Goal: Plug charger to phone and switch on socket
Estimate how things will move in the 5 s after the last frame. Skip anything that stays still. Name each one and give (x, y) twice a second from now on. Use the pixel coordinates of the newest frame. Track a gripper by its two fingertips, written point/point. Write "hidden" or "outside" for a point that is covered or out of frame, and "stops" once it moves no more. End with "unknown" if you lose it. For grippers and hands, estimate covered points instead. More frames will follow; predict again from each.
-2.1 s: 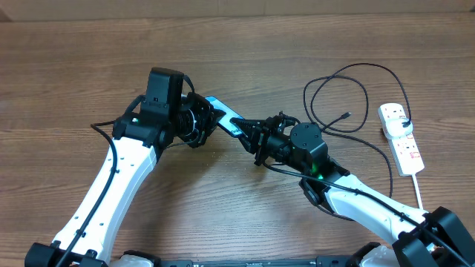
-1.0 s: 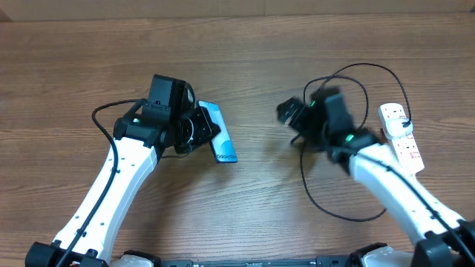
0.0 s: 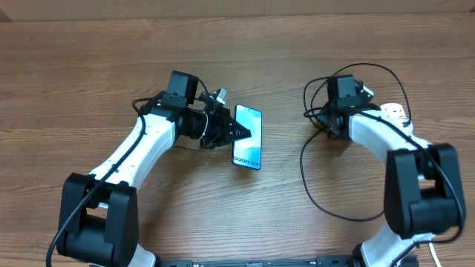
Galaxy smartphone: (247, 137) (243, 133) (238, 129) (212, 102) (217, 103) (216, 103) (214, 104) (214, 105) (215, 100) (215, 96) (210, 90)
black charger cable: (350, 131) (350, 131) (350, 131) (349, 141) (341, 145) (339, 145) (334, 143) (330, 141) (329, 139) (327, 139) (332, 140)
robot's left gripper: (247, 135)/(248, 135) (247, 135)/(248, 135) (237, 126)/(237, 126) (213, 100)/(213, 100) (215, 101)/(215, 101) (215, 101)/(215, 101) (214, 101)/(214, 101) (213, 103)/(213, 103) (214, 99)/(214, 99) (214, 93)/(214, 93) (205, 85)/(205, 85)
robot's right gripper: (330, 113)/(346, 124) (339, 120)/(339, 120) (320, 104)/(320, 104) (285, 160)/(285, 160) (249, 192)/(249, 192) (242, 192)/(242, 192) (231, 176)/(232, 176) (222, 162)/(222, 162) (220, 153)/(220, 153) (217, 150)/(217, 150) (241, 166)/(241, 166)

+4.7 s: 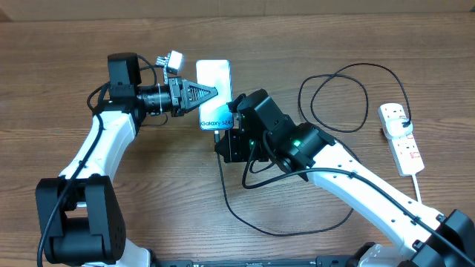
Galaxy smartphone: (215, 95) (207, 87) (212, 87) (218, 89) (222, 90) (222, 92) (222, 93) (222, 93) (218, 90) (191, 79) (176, 76)
robot's left gripper: (214, 93)/(214, 93) (203, 83)/(203, 83) (210, 85)/(210, 85) (221, 88)/(221, 88) (221, 89)/(221, 89) (221, 91)/(221, 91) (221, 92)/(221, 92) (222, 93)/(222, 92) (221, 92)/(221, 92) (185, 75)/(186, 74) (176, 75)/(176, 75)
robot's right gripper: (220, 149)/(220, 149) (265, 172)/(265, 172) (247, 163)/(247, 163) (232, 157)/(232, 157) (232, 156)/(232, 156) (225, 152)/(225, 152) (224, 148)/(224, 148) (223, 145)/(223, 145) (230, 149)/(230, 149) (227, 149)/(244, 146) (224, 136)/(239, 137)

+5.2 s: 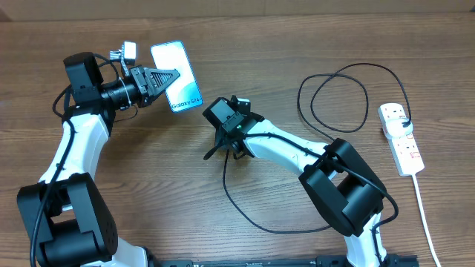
Galaxy smartphone: (177, 76) (175, 78) (174, 80) (173, 82) (174, 82) (174, 82) (174, 82) (174, 82) (174, 83) (181, 82) (189, 82)
black charger cable: (326, 138) (329, 139) (332, 140) (335, 141) (341, 145) (342, 146) (342, 146) (342, 146) (338, 144) (327, 139) (323, 137)
robot's left gripper: (176, 75)/(176, 75) (177, 76)/(177, 76) (172, 78)/(172, 78) (173, 81)/(173, 81) (173, 81)/(173, 81) (173, 81)/(173, 81) (173, 81)/(173, 81) (173, 81)/(173, 81) (174, 82)/(174, 82) (181, 81)/(181, 81) (190, 80)/(190, 80)
robot's right gripper: (227, 135)/(240, 137) (231, 134)/(231, 134) (238, 135)/(238, 135) (249, 162)/(249, 162) (271, 169)/(272, 169) (264, 170)/(289, 171) (262, 166)/(285, 169) (271, 171)/(278, 171) (247, 170)/(247, 170) (214, 153)/(214, 153) (208, 144)/(208, 144)

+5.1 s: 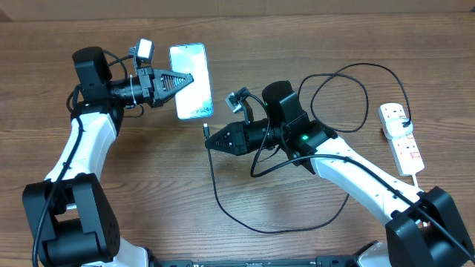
Galaxy smartphone: (191, 82) (195, 82) (197, 82) (199, 82) (200, 81) (201, 81) (202, 82) (202, 83) (201, 83) (197, 82) (197, 82)
robot's left gripper: (191, 80)/(191, 80) (195, 80)/(195, 80) (198, 80)/(198, 80) (198, 80)/(198, 80) (198, 79)/(198, 79) (201, 80)/(201, 79) (202, 81)/(202, 80) (202, 82)/(202, 82) (201, 82)/(201, 82) (197, 81)/(197, 81) (197, 81)/(197, 81)

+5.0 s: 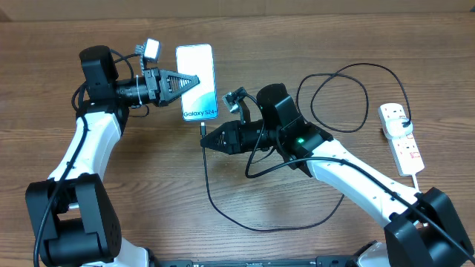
robot's right gripper: (204, 142)/(204, 142) (204, 140)/(204, 140) (204, 141)/(204, 141) (205, 143)/(205, 143) (205, 143)/(205, 143) (207, 141)/(207, 141) (207, 141)/(207, 141) (206, 139)/(206, 139) (205, 138)/(205, 138) (205, 136)/(205, 136) (203, 131)/(203, 131)

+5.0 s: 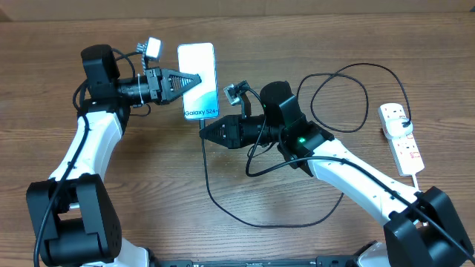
Galaxy smartphone: (198, 82) (201, 84) (202, 88) (209, 90) (217, 95) (225, 102) (233, 108) (229, 136) (224, 157) (220, 159) (217, 159)
black charger cable: (321, 134) (321, 135) (322, 136) (323, 137) (324, 139) (325, 141) (326, 143) (324, 146) (322, 149) stops
robot's left gripper: (199, 81)/(199, 81) (202, 82)/(202, 82) (199, 86)/(199, 85) (209, 89)/(209, 89) (208, 90)/(208, 90) (210, 93)/(210, 93) (227, 105)/(227, 105) (242, 144)/(242, 144) (219, 156)/(219, 156) (219, 160)/(220, 160) (213, 162)/(218, 160)
robot's right gripper: (203, 131)/(203, 131) (203, 140)/(212, 138) (206, 148)/(224, 142) (213, 131)/(217, 130) (213, 130)/(214, 130) (210, 137)/(221, 133) (232, 150)/(267, 138) (264, 160)/(302, 149) (252, 159)/(291, 150) (248, 157)/(286, 148) (242, 148)/(280, 140)

